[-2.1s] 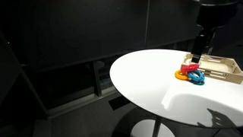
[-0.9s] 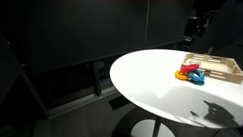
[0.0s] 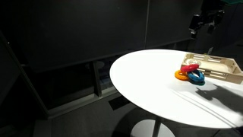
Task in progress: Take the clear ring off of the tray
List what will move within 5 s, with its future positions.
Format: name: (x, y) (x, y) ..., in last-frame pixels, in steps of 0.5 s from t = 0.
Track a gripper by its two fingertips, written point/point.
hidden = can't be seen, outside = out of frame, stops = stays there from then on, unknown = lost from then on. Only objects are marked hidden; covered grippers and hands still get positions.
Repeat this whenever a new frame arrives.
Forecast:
gripper: (209, 35)/(194, 39) (213, 40)/(197, 43) (212, 40)/(197, 42) (214, 38)/(199, 39) (216, 38)/(200, 39) (213, 44)/(198, 45) (211, 46)/(196, 47) (213, 47)/(198, 49) (216, 50)/(201, 52) (213, 56)/(199, 57) (210, 58)/(196, 59)

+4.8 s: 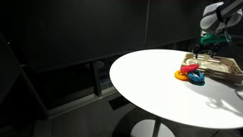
clear ring: (193, 63) (193, 63) (193, 63) (193, 63) (193, 63) (193, 61) (192, 59) (192, 56) (195, 53) (199, 51) (201, 53)
gripper: (211, 58)/(197, 59) (209, 59)/(195, 60) (208, 61)/(194, 61) (208, 62)/(194, 62) (207, 63)/(196, 64) (203, 63)/(197, 64) (201, 62)/(197, 62) (199, 58)/(195, 58) (202, 55)/(198, 55) (206, 53)/(202, 53) (208, 54)/(204, 54)

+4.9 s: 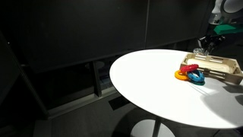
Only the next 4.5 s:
clear ring: (200, 52) (201, 56) (199, 62) (197, 67) (197, 69) stops
gripper: (208, 53)/(203, 54) (208, 57)/(204, 58) (207, 64)/(203, 65) (208, 66)/(201, 68) (211, 63)/(198, 67) (213, 62)/(200, 65) (221, 57)/(208, 60) (232, 50)/(218, 53) (236, 43)/(224, 46) (236, 38)/(227, 39)

